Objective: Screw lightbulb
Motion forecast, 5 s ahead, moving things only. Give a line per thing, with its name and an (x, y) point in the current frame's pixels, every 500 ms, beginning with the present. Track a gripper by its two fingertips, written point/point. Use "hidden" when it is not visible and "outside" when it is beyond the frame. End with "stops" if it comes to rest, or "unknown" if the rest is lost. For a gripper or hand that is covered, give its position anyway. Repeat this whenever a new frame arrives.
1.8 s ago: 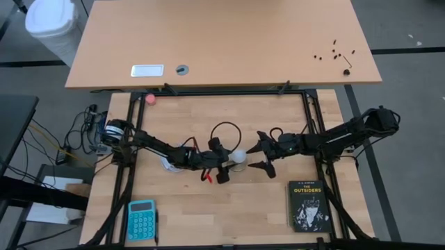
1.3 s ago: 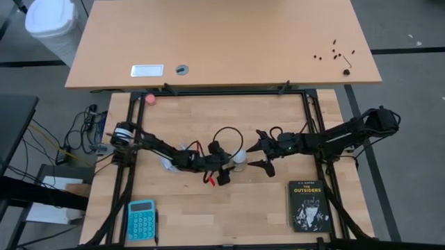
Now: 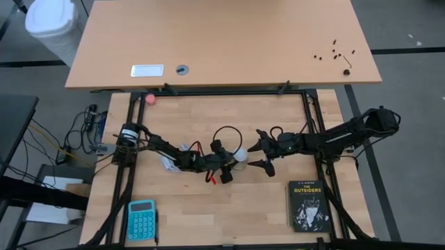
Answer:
robot's right gripper: (248, 164)/(247, 152) (248, 164)/(247, 152) (248, 163)/(247, 151) (248, 163)/(247, 151) (247, 162)/(247, 150) (247, 159)/(247, 147) (249, 158)/(250, 145) (249, 159)/(250, 144) (243, 159)/(243, 143) (238, 159)/(237, 144) (237, 157)/(237, 143)

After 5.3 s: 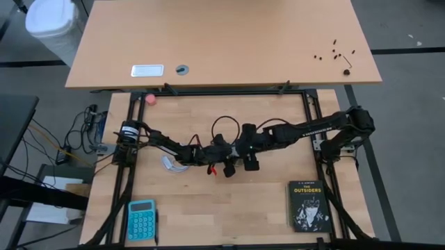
robot's right gripper: (239, 157)/(239, 144) (239, 156)/(239, 143) (237, 153)/(242, 141) (235, 157)/(239, 146) (238, 160)/(241, 147) (244, 159)/(244, 146) (240, 160)/(236, 147) (236, 161)/(233, 148) (233, 161)/(230, 151) (238, 157)/(237, 149) (236, 159)/(235, 151)

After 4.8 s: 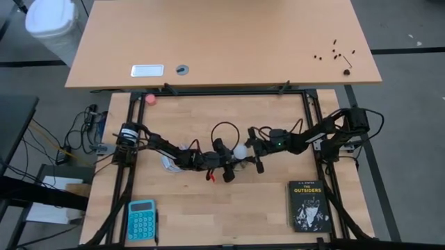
white lightbulb: (240, 152) (241, 151) (238, 151) (236, 151) (237, 154) (239, 156) (238, 157) (236, 157) (236, 158) (237, 161) (238, 164)
robot's right gripper: (236, 158)/(235, 150) (237, 156)/(236, 148) (233, 158)/(233, 150) (233, 159)/(235, 152) (236, 163)/(237, 151) (243, 161)/(244, 148) (244, 165)/(244, 153) (244, 171)/(244, 159) (242, 168)/(242, 154) (245, 169)/(239, 154) (244, 172)/(237, 157)

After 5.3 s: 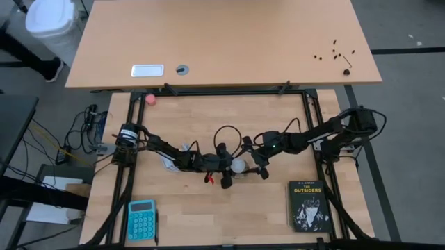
white lightbulb: (238, 166) (238, 166) (238, 165) (237, 164) (238, 161) (239, 159) (239, 157) (237, 153) stops
robot's left gripper: (240, 162)/(242, 170) (240, 162)/(242, 169) (240, 161)/(242, 169) (240, 161)/(242, 169) (239, 160)/(241, 168) (238, 157)/(241, 164) (238, 154)/(241, 161) stops
robot's right gripper: (241, 173)/(234, 159) (238, 173)/(232, 159) (236, 170)/(232, 157) (237, 171)/(233, 161) (238, 167)/(235, 157) (238, 165)/(236, 155) (236, 162)/(237, 153) (235, 159)/(238, 151) (239, 165)/(241, 152) (242, 167)/(242, 152) (243, 171)/(243, 157)

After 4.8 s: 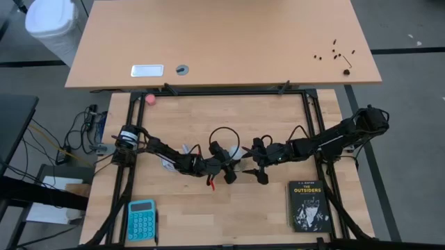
robot's right gripper: (243, 171)/(242, 158) (241, 166)/(241, 153) (241, 170)/(241, 157) (243, 176)/(242, 163) (248, 169)/(249, 157) (249, 165)/(250, 152) (247, 162)/(249, 150) (245, 161)/(246, 149) (235, 164)/(235, 149) (232, 162)/(231, 150) (233, 163)/(233, 153)

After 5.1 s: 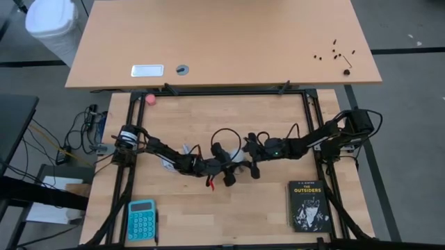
robot's right gripper: (234, 162)/(234, 153) (235, 161)/(235, 153) (233, 163)/(233, 154) (240, 168)/(239, 157) (242, 171)/(241, 160) (242, 165)/(242, 153) (242, 160)/(243, 148) (243, 160)/(243, 150) (244, 161)/(244, 150) (244, 164)/(243, 153) (244, 164)/(243, 153)

